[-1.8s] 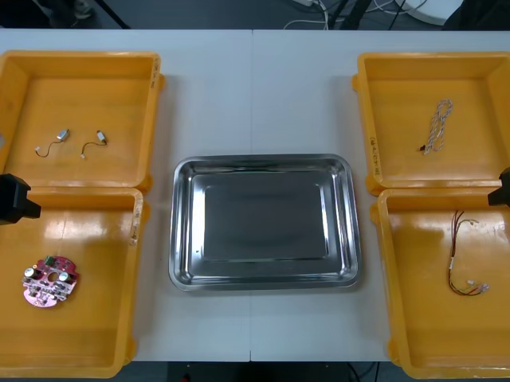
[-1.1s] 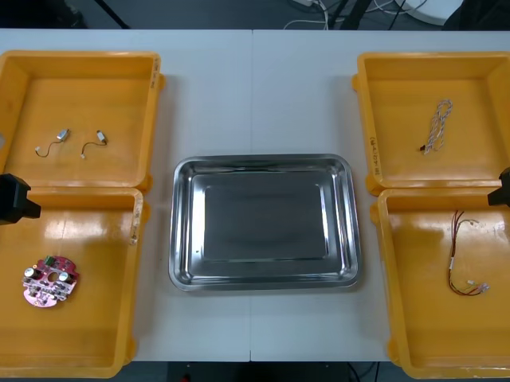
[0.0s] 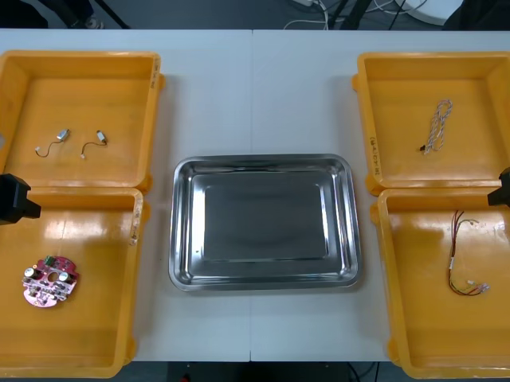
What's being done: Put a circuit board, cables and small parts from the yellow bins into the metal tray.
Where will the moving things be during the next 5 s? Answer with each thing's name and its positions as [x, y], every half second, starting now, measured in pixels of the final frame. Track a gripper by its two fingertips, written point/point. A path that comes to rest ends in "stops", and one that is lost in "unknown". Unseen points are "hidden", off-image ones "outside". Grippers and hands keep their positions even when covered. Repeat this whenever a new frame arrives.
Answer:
robot's left gripper: [40, 214]/[10, 217] [40, 214]/[10, 217] [40, 214]/[10, 217] [40, 214]/[10, 217] [40, 214]/[10, 217] [40, 214]/[10, 217] [32, 212]/[0, 215] [30, 211]/[1, 207] [31, 216]/[4, 212] [40, 231]/[15, 225] [51, 244]/[27, 237]
robot's right gripper: [488, 202]/outside [488, 202]/outside [488, 202]/outside [488, 202]/outside [488, 202]/outside [487, 200]/outside [484, 196]/outside [474, 209]/[502, 213] [462, 231]/[489, 237] [444, 244]/[469, 252] [438, 249]/[463, 256]

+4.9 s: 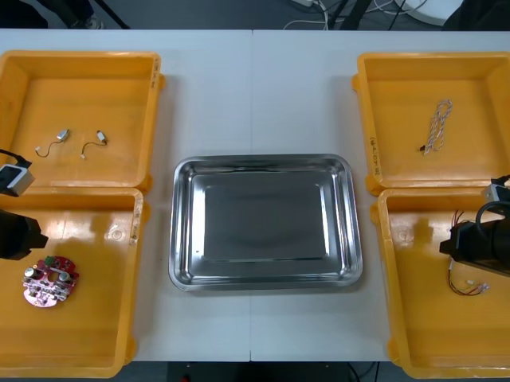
red circuit board: [50, 281] [50, 281] [50, 281] [51, 281] [49, 282] [41, 282] [33, 283] [24, 265] [41, 234] [87, 214] [133, 211]
multicoloured wire harness: [461, 258] [461, 258] [461, 258] [461, 258] [462, 258] [463, 260] [463, 261] [478, 247] [490, 212] [493, 190] [478, 177]
robot's left gripper: [47, 242]/[22, 236] [62, 252]/[39, 244] [62, 262]/[40, 254] [65, 266]/[43, 257] [54, 260]/[52, 260] [53, 260]/[51, 259] [43, 266]/[41, 266] [26, 244]/[24, 244] [41, 213]/[39, 212] [83, 190]/[81, 190] [133, 184]/[130, 184]
robot's right gripper: [440, 249]/[465, 256] [437, 254]/[463, 260] [436, 258]/[462, 264] [436, 262]/[462, 268] [438, 260]/[463, 266] [440, 260]/[456, 264] [447, 264]/[448, 264] [474, 262]/[475, 262] [489, 217]/[490, 217] [491, 198]/[492, 198] [478, 180]/[479, 180]

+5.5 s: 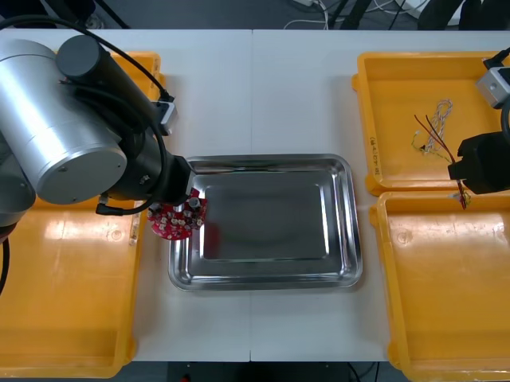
red circuit board: [176, 213] [202, 228] [215, 240] [223, 247] [226, 253] stops
multicoloured wire harness: [449, 162] [426, 185] [392, 201] [366, 209] [356, 214] [358, 211] [360, 209] [359, 209] [353, 216] [318, 230] [298, 245]
robot's left gripper: [172, 188]/[170, 187] [197, 205]/[194, 204] [214, 213]/[212, 212] [221, 223]/[219, 222] [224, 229]/[222, 229] [224, 230]/[222, 229] [233, 233]/[214, 225] [235, 235]/[212, 226] [209, 200]/[183, 195] [179, 176]/[153, 167] [151, 151]/[126, 144]
robot's right gripper: [448, 173]/[449, 173] [437, 198]/[438, 198] [403, 217]/[403, 217] [376, 225]/[376, 224] [369, 225]/[370, 224] [373, 221]/[373, 220] [374, 220]/[374, 219] [374, 220]/[374, 219] [364, 227]/[365, 226] [326, 236]/[327, 235] [313, 249]/[313, 248]

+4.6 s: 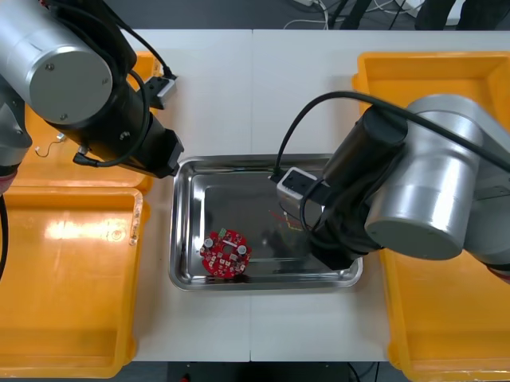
multicoloured wire harness: [310, 232] [295, 248] stops
robot's left gripper: [175, 170]/[149, 163] [145, 147]/[122, 138] [123, 134]/[100, 128] [85, 126]/[64, 116] [83, 118]/[63, 107] [80, 117]/[60, 106] [79, 121]/[59, 110] [77, 124]/[57, 113] [77, 122]/[58, 112] [77, 124]/[58, 113] [74, 139]/[57, 126]
robot's right gripper: [323, 239]/[323, 238] [314, 248]/[314, 247] [310, 249]/[310, 248] [303, 257]/[307, 233] [311, 260]/[315, 234] [333, 248]/[340, 221] [340, 189]/[353, 165] [406, 140]/[427, 123] [446, 118]/[471, 108] [472, 109]/[501, 104] [459, 107]/[489, 108]

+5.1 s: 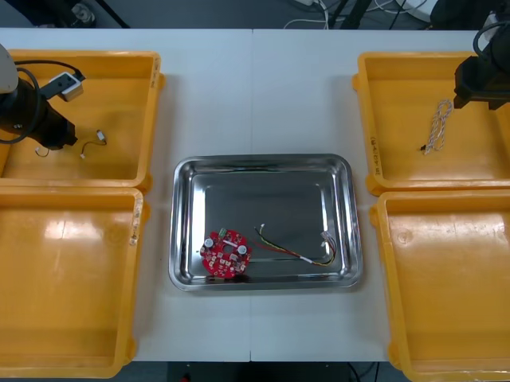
small silver part with wire: [54, 142] [54, 142] [52, 143] [50, 138] [65, 124] hidden hidden hidden hidden hidden hidden
blue and white twisted cable: [437, 127] [437, 127] [437, 127] [437, 127] [437, 127] [437, 127] [437, 127] [437, 128] [448, 118] [462, 106] [441, 106]
robot's left gripper: [74, 141]/[56, 128] [69, 144]/[59, 137] [68, 143]/[64, 140] [69, 145]/[66, 142] [82, 120]/[78, 117] [115, 119]/[110, 116] [169, 148]/[164, 147] [209, 172]/[204, 170] [213, 186]/[208, 186] [216, 196]/[210, 195] [226, 200]/[203, 196]
robot's right gripper: [456, 107]/[486, 108] [445, 111]/[472, 115] [439, 116]/[465, 121] [427, 126]/[450, 133] [425, 129]/[447, 136] [422, 134]/[444, 141] [426, 136]/[436, 139] [431, 136]/[432, 136] [436, 125]/[436, 125] [452, 112]/[453, 112] [453, 101]/[453, 101]

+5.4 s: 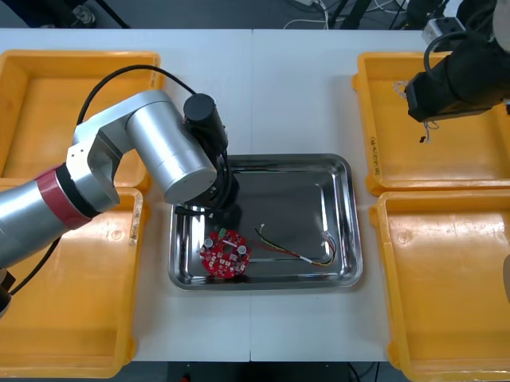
blue and white twisted cable: [417, 109] [374, 145] [334, 176] [297, 182] [291, 180] [288, 186] [285, 191] stops
robot's left gripper: [225, 199]/[201, 195] [203, 165]/[176, 164] [175, 133]/[148, 137] [136, 120]/[110, 128] [110, 122]/[85, 133] [106, 123]/[84, 136] [104, 121]/[84, 134] [108, 128]/[88, 141] [112, 128]/[92, 140] [115, 129]/[95, 141] [115, 136]/[94, 146]
robot's right gripper: [418, 115]/[418, 115] [376, 139]/[376, 139] [338, 181]/[339, 180] [310, 186]/[310, 185] [303, 180]/[303, 179] [297, 185]/[297, 185] [296, 190]/[296, 189] [295, 200]/[298, 176] [314, 204]/[318, 180] [342, 165]/[356, 145] [380, 135]/[404, 124]

